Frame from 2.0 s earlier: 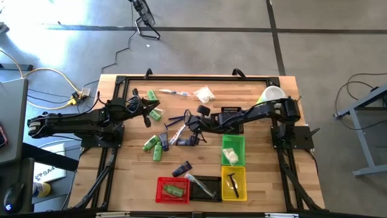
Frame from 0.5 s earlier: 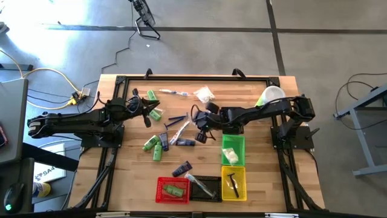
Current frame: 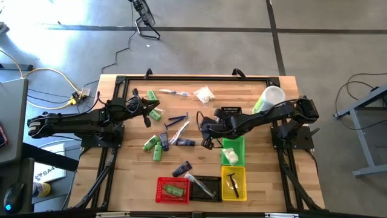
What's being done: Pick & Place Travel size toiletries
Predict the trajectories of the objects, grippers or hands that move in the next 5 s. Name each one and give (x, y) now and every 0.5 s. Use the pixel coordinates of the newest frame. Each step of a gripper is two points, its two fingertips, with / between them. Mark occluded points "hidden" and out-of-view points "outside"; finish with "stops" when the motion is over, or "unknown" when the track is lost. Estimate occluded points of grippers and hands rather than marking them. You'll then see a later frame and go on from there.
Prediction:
robot's right gripper: (205, 128)/(206, 128) (217, 132)/(218, 132) (224, 135)/(224, 135) (227, 143)/(228, 143) (231, 148)/(231, 147) (230, 148)/(231, 147) (229, 148)/(231, 146) (229, 150)/(232, 146) (230, 148)/(233, 145) (227, 143)/(229, 139) (218, 138)/(219, 134)

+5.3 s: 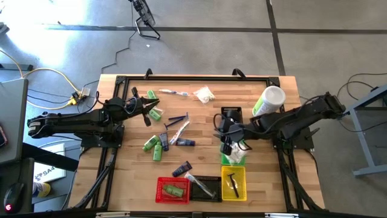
robot's right gripper: (214, 134)/(215, 130) (208, 132)/(209, 128) (197, 141)/(197, 137) (192, 141)/(193, 137) (189, 143)/(190, 135) (187, 145)/(188, 137) (189, 145)/(191, 137) (190, 146)/(192, 139) stops

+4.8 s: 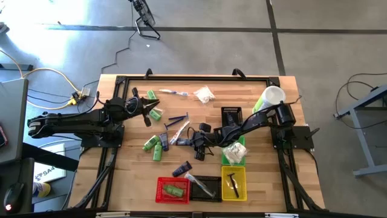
dark blue tube: (186, 142) (186, 142) (187, 140) (197, 133) (210, 125) (224, 119) (230, 122) (233, 123) (233, 120) (232, 122) (232, 123)
robot's right gripper: (191, 146)/(192, 141) (191, 146)/(192, 141) (193, 143)/(194, 139) (202, 138)/(203, 133) (215, 129)/(217, 124) (232, 125)/(235, 121) (237, 127)/(240, 123) (238, 129)/(242, 126) (237, 126)/(241, 123) (236, 125)/(241, 122) (231, 125)/(233, 123)

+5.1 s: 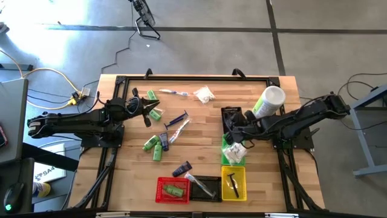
robot's right gripper: (227, 125)/(229, 123) (213, 128)/(214, 126) (211, 127)/(212, 125) (207, 122)/(207, 122) (200, 118)/(200, 118) (199, 113)/(199, 113) (201, 105)/(201, 105) (204, 108)/(209, 102) (207, 101)/(212, 96) stops

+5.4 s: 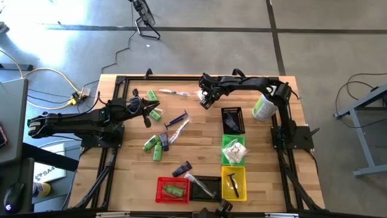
clear bag of white cotton: (204, 94) (203, 93) (201, 85) (202, 79) (202, 79) (204, 91) (207, 107) (219, 124) (224, 134) (228, 143) (229, 145)
robot's right gripper: (209, 100)/(211, 98) (210, 97)/(210, 97) (209, 89)/(209, 89) (210, 83)/(210, 83) (210, 83)/(210, 83) (212, 95)/(212, 95) (218, 109)/(218, 109) (232, 125)/(232, 125) (240, 143)/(240, 143) stops

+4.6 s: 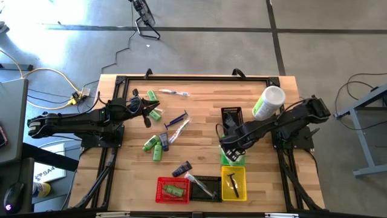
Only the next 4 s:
robot's right gripper: (240, 146)/(240, 146) (241, 145)/(241, 145) (241, 145)/(242, 143) (239, 143)/(240, 141) (249, 142)/(249, 142) (250, 139)/(250, 139) (249, 138)/(249, 138) stops

